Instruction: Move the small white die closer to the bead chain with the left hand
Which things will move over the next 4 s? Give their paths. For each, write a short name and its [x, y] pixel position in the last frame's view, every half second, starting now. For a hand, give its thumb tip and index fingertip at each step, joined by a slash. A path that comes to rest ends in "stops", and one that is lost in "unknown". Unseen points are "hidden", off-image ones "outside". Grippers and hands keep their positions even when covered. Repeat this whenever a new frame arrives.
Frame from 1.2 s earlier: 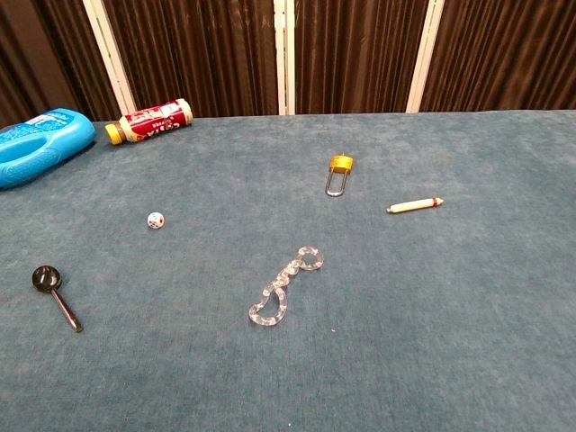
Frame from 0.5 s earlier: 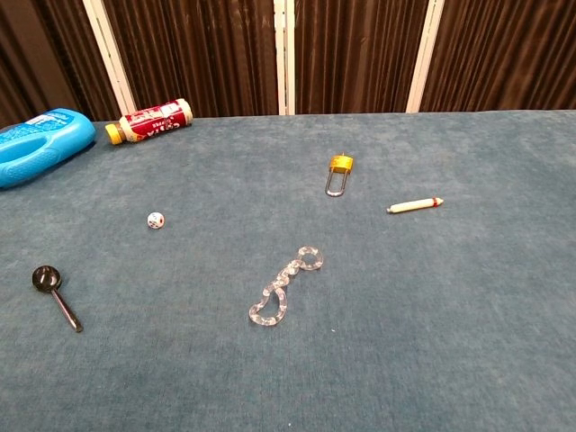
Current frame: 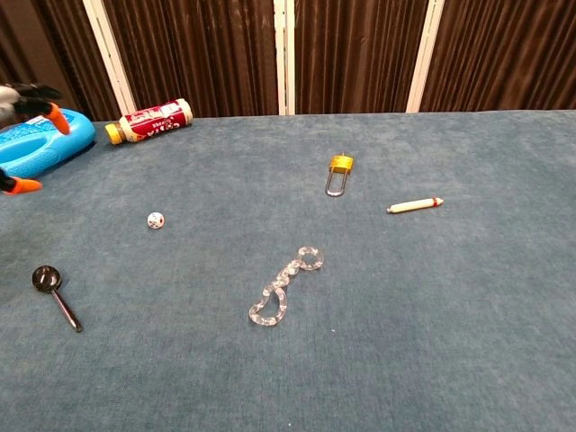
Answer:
small white die: [156, 220] [156, 220] [156, 220] [156, 220] [156, 220] [166, 212] [202, 202] [221, 232] [231, 242]
left robot hand: [40, 186]/[68, 132] [112, 203]/[125, 172] [148, 216]/[156, 191] [153, 225]/[160, 205] [155, 229]/[162, 211] [165, 219]/[171, 206] [195, 191]/[204, 172] [162, 180]/[179, 130] [101, 183]/[125, 90]

